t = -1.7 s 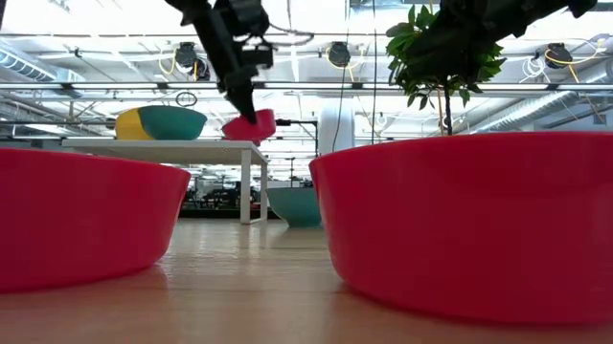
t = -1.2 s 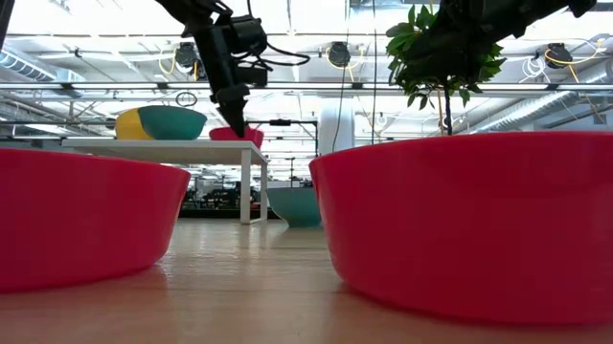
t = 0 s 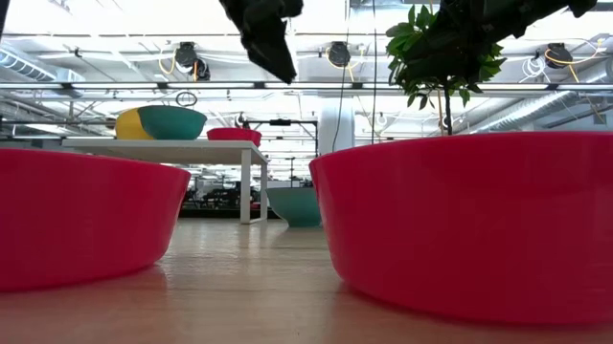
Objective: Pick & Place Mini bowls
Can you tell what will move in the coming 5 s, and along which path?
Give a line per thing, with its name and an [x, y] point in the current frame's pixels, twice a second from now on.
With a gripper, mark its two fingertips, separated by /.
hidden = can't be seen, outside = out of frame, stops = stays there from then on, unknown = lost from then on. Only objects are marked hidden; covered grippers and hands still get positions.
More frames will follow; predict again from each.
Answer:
teal bowl: [301, 206] [301, 206] [296, 174] [290, 125] [284, 76] [223, 66] [171, 78] [175, 89] [179, 96] [176, 101] [174, 105]
robot's left gripper: [293, 82]/[296, 76] [305, 155]/[305, 154] [312, 198]/[313, 201] [313, 194]/[313, 194] [313, 83]/[314, 83] [238, 47]/[238, 47] [183, 78]/[184, 78] [187, 90]/[187, 91] [189, 99]/[189, 99] [178, 112]/[178, 112] [180, 115]/[181, 116]
robot's right gripper: [404, 66]/[409, 81] [407, 69]/[411, 84] [413, 80]/[417, 93] [417, 86]/[421, 99] stops

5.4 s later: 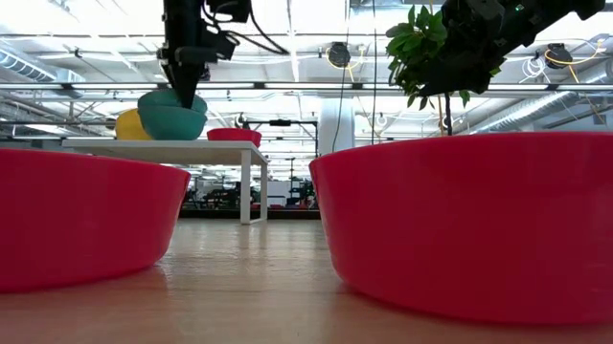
yellow bowl: hidden hidden hidden hidden hidden hidden hidden [296, 190] [279, 202] [278, 208] [277, 208]
robot's left gripper: [182, 107]/[186, 109] [213, 69]/[221, 67] [247, 50]/[254, 43] [248, 47]/[254, 40] [249, 43]/[254, 35] [249, 26]/[252, 18] outside outside outside outside [238, 51]/[239, 44]
robot's right gripper: [417, 88]/[421, 100] [416, 80]/[420, 93] [514, 121]/[513, 132] [587, 165]/[592, 172] [551, 215]/[562, 210] [527, 241]/[528, 240] [350, 180]/[350, 180] [257, 194]/[257, 195] [257, 200]/[265, 205] [266, 129]/[277, 144] [341, 54]/[348, 69]

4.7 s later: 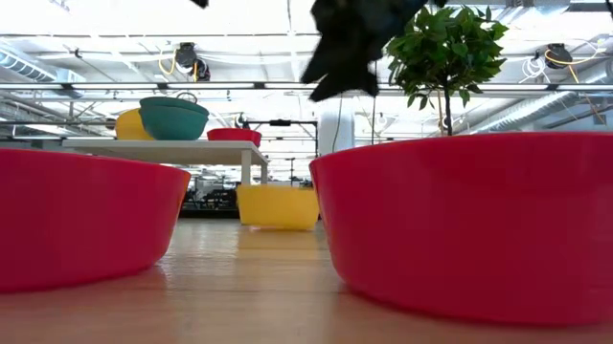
yellow bowl: [278, 207] [276, 209] [269, 207] [262, 204] [253, 195] [233, 88] [187, 53] [165, 82] [143, 110] [140, 123] [140, 127]
robot's left gripper: [211, 7]/outside [249, 79]/[249, 72] [271, 132]/[273, 126] [263, 215]/[263, 218] [270, 196]/[270, 196] [266, 61]/[267, 60] [196, 41]/[198, 41] [182, 92]/[184, 92] [173, 107]/[175, 107] [169, 118]/[171, 118] [178, 102]/[193, 101]
robot's right gripper: [300, 97]/[308, 112] [359, 26]/[364, 43] outside/[393, 3] outside/[423, 0] [433, 11]/[431, 32] [436, 27]/[432, 49] [435, 17]/[429, 39] stops

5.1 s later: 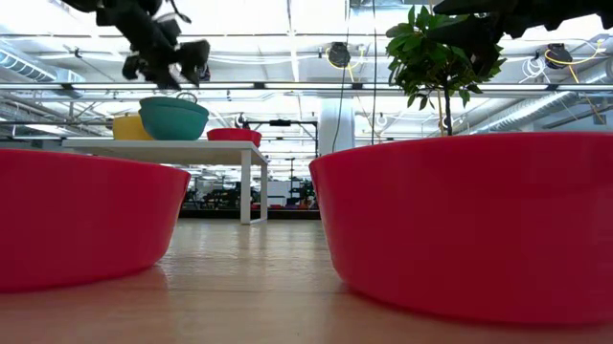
red bowl: [56, 219] [56, 219] [56, 219] [56, 219] [56, 219] [40, 217] [191, 63] [283, 60] [239, 87] [234, 117] [231, 126]
robot's left gripper: [183, 90]/[199, 87] [235, 34]/[240, 13] [143, 42]/outside [25, 118]/outside [105, 170]/[78, 149] [97, 230]/[78, 229] [214, 117]/[214, 117] [274, 67]/[274, 66] [230, 86]/[230, 86] [223, 121]/[224, 121] [220, 121]/[226, 120]
robot's right gripper: [435, 19]/[429, 41] [435, 21]/[429, 42] [435, 22]/[429, 41] [435, 22]/[429, 42] [435, 21]/[429, 42] [435, 22]/[429, 42] [441, 61]/[436, 81] [438, 42]/[432, 61] [427, 51]/[425, 68] [419, 64]/[420, 78] [417, 67]/[419, 81]

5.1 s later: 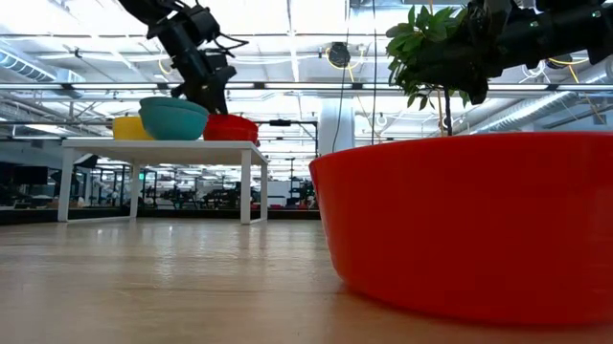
red bowl: [490, 226] [490, 226] [490, 226] [490, 226] [490, 226] [490, 226] [467, 196] [402, 116] [327, 68] [248, 81] [231, 112]
robot's left gripper: [219, 118]/[227, 116] [255, 74]/[265, 64] [294, 23]/[300, 1] [312, 70]/[324, 40] [345, 144]/[365, 101] [365, 197]/[400, 170] [358, 226]/[374, 219] [376, 147]/[376, 147] [303, 79]/[303, 78] [233, 79]/[234, 78] [216, 111]/[216, 111]
robot's right gripper: [417, 67]/[419, 81] [418, 73]/[420, 86] [421, 71]/[420, 86] [439, 73]/[435, 90] [447, 66]/[443, 86] [451, 76]/[447, 95] [455, 87]/[451, 105] [455, 87]/[450, 104] [449, 66]/[443, 84] [439, 70]/[437, 85] [429, 81]/[432, 93]

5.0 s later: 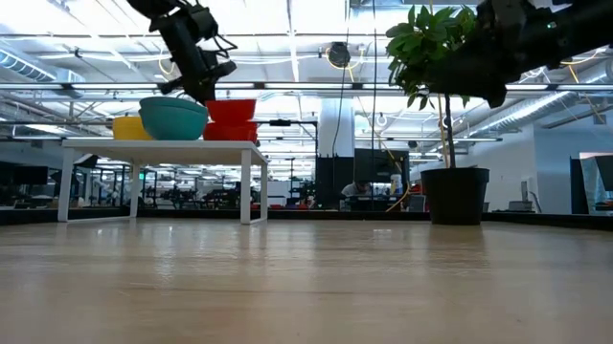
red bowl: [231, 112] [239, 101] [237, 107] [235, 112] [231, 120] [229, 124] stops
robot's left gripper: [216, 111]/[216, 111] [226, 108]/[226, 108] [227, 116]/[227, 116] [222, 119]/[223, 119] [215, 122]/[218, 121] [215, 122]/[217, 121] [217, 116]/[230, 112] [237, 79]/[249, 68] [266, 58]/[278, 40] [281, 33]/[293, 8] [284, 21]/outside
robot's right gripper: [429, 81]/[432, 93] [426, 87]/[430, 98] [426, 86]/[430, 98] [426, 86]/[430, 98] [426, 86]/[430, 98] [426, 86]/[430, 98] [426, 86]/[430, 98] [459, 81]/[456, 91] outside/[584, 115] outside outside

